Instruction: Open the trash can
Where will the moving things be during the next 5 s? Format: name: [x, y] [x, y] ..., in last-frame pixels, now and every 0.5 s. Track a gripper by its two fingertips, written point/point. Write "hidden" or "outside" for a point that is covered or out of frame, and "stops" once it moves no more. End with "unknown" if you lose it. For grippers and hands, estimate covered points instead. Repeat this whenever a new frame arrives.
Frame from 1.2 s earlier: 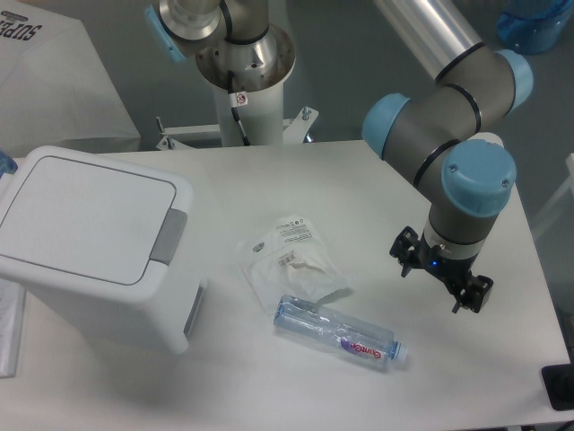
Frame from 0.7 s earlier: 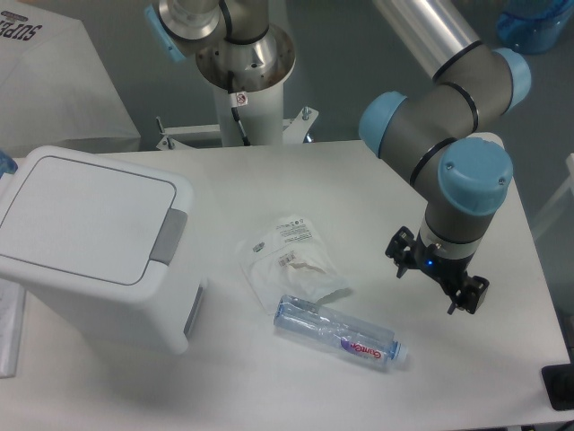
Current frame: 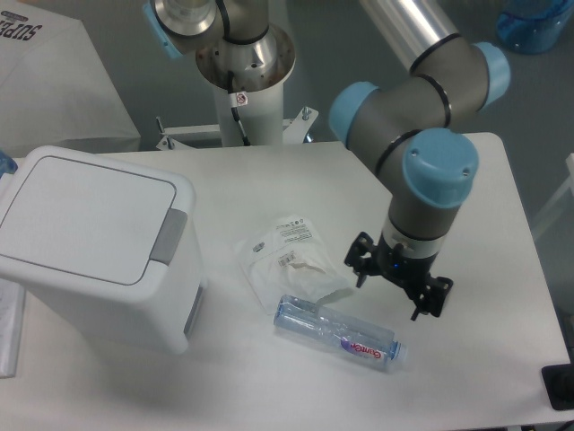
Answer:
white trash can lid: [87, 218] [87, 218] [87, 218] [87, 218] [87, 218] [87, 218] [41, 171] [16, 170] stops
gripper: [417, 315]/[366, 285] [359, 310]/[303, 287] [296, 284]/[230, 263] [242, 257]/[177, 234] [236, 260]/[173, 236] [239, 268]/[176, 245] [238, 268]/[175, 245] [242, 269]/[178, 246] [317, 272]/[251, 255] [404, 283]/[347, 266] [487, 297]/[432, 273]

